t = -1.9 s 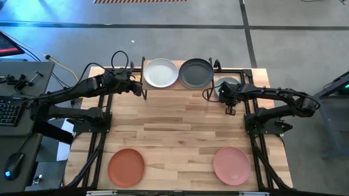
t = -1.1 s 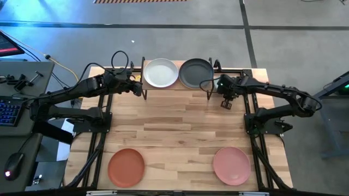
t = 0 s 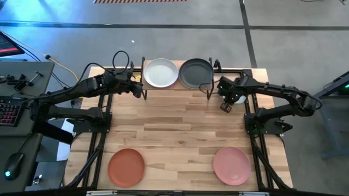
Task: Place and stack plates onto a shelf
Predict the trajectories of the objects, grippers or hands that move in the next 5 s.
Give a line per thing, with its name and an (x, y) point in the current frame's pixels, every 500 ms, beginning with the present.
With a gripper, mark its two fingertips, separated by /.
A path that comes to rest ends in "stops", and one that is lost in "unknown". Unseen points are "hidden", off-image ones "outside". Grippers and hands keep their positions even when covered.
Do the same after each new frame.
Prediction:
light blue plate: (232, 91) (230, 97) (229, 99) (229, 99) (229, 99) (229, 99) (229, 99) (228, 99) (227, 99) (227, 99) (232, 99)
robot's right gripper: (227, 101)/(227, 101) (225, 108)/(225, 108) (220, 107)/(220, 107) (216, 104)/(216, 104) (216, 107)/(218, 104) (219, 110)/(221, 107) (223, 110)/(225, 107) (223, 111)/(225, 108) stops

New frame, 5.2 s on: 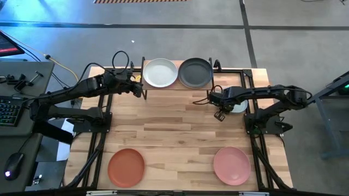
light blue plate: (233, 100) (233, 102) (228, 104) (222, 106) (212, 93) (198, 73) (193, 71) (194, 72) (195, 70) stops
robot's left gripper: (141, 84)/(143, 84) (141, 84)/(143, 84) (141, 84)/(143, 84) (142, 86)/(144, 87) (143, 89)/(145, 90) (143, 89)/(145, 90) (143, 88)/(145, 89) (143, 88)/(145, 89) (144, 90)/(145, 91) (145, 97)/(146, 98) (138, 116)/(139, 118)
robot's right gripper: (225, 110)/(225, 110) (222, 111)/(222, 111) (217, 111)/(217, 111) (215, 116)/(215, 116) (208, 107)/(208, 107) (196, 80)/(196, 80) (198, 82)/(198, 82) (198, 83)/(198, 83) (200, 79)/(200, 77) (199, 81)/(200, 77) (198, 87)/(199, 83)

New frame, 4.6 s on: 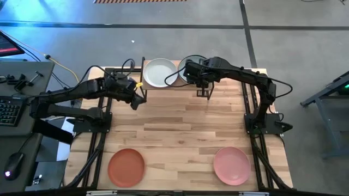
terracotta plate: (126, 168) (126, 168) (126, 168) (126, 168) (126, 168) (126, 168) (126, 167) (128, 167) (134, 158) (145, 137) (156, 112)
robot's left gripper: (145, 100)/(146, 101) (135, 120)/(136, 122) (124, 139)/(124, 141) (122, 145)/(123, 147) (122, 144)/(123, 148) (122, 147)/(123, 151) (122, 148)/(123, 151) (125, 150)/(125, 150) (129, 142)/(129, 142) (135, 125)/(135, 125) (145, 107)/(145, 107)
robot's right gripper: (200, 82)/(200, 78) (196, 90)/(197, 87) (194, 104)/(195, 100) (194, 105)/(195, 102) (194, 105)/(195, 101) (194, 105)/(195, 101) (194, 104)/(195, 100) (194, 103)/(195, 99) (194, 102)/(195, 98) (194, 97)/(196, 93) (196, 83)/(198, 79)

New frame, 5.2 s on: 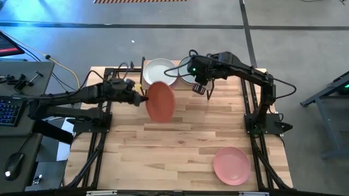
terracotta plate: (160, 102) (156, 70) (157, 60) (158, 55) (159, 57) (161, 65) (161, 68) (160, 71) stops
robot's left gripper: (148, 99)/(148, 99) (146, 74)/(146, 74) (142, 61)/(142, 61) (144, 57)/(144, 57) (142, 58)/(142, 58) (144, 63)/(144, 63) (144, 66)/(144, 66) (143, 67)/(144, 67) (143, 65)/(145, 66) (142, 64)/(144, 64) (149, 79)/(151, 80)
robot's right gripper: (198, 78)/(200, 74) (203, 68)/(204, 64) (207, 58)/(209, 54) (209, 53)/(211, 50) (207, 54)/(209, 51) (207, 54)/(209, 51) (207, 55)/(209, 51) (207, 55)/(209, 52) (208, 58)/(210, 55) (203, 74)/(204, 71) (197, 93)/(197, 90)

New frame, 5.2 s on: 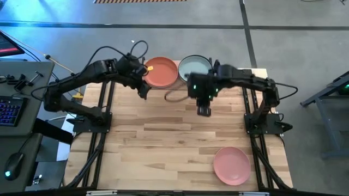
pink plate: (232, 166) (232, 166) (232, 166) (232, 166) (232, 166) (229, 166) (223, 167) (212, 160) (194, 141) (181, 107) (170, 70)
robot's left gripper: (149, 86)/(151, 87) (149, 97)/(150, 99) (149, 104)/(150, 106) (153, 102)/(154, 104) (153, 101)/(154, 103) (153, 101)/(154, 103) (153, 101)/(154, 103) (152, 97)/(154, 99) (149, 85)/(151, 87) (147, 72)/(148, 74) (142, 62)/(144, 63)
robot's right gripper: (197, 104)/(198, 101) (213, 127)/(213, 123) (222, 140)/(221, 137) (225, 148)/(225, 145) (226, 148)/(226, 145) (227, 150)/(227, 149) (225, 152)/(225, 152) (214, 145)/(214, 145) (202, 126)/(202, 126) (192, 98)/(192, 98) (187, 56)/(187, 56)

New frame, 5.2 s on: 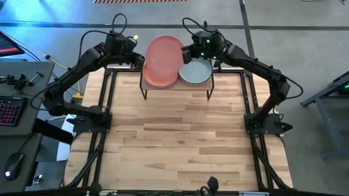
pink plate: (165, 56) (162, 60) (160, 67) (160, 70) stops
robot's left gripper: (141, 56)/(143, 58) (139, 47)/(141, 48) (141, 47)/(143, 48) (141, 47)/(143, 48) (140, 51)/(142, 52) (138, 62)/(139, 64) (132, 78)/(133, 80) (130, 86)/(131, 88) (134, 92)/(135, 93) stops
robot's right gripper: (183, 48)/(183, 48) (178, 53)/(178, 53) (175, 58)/(175, 58) (175, 58)/(175, 58) (174, 58)/(176, 57) (177, 63)/(178, 61) (189, 81)/(190, 78) (200, 96)/(200, 93) (202, 103)/(202, 101) (205, 106)/(205, 103) (206, 109)/(206, 106)

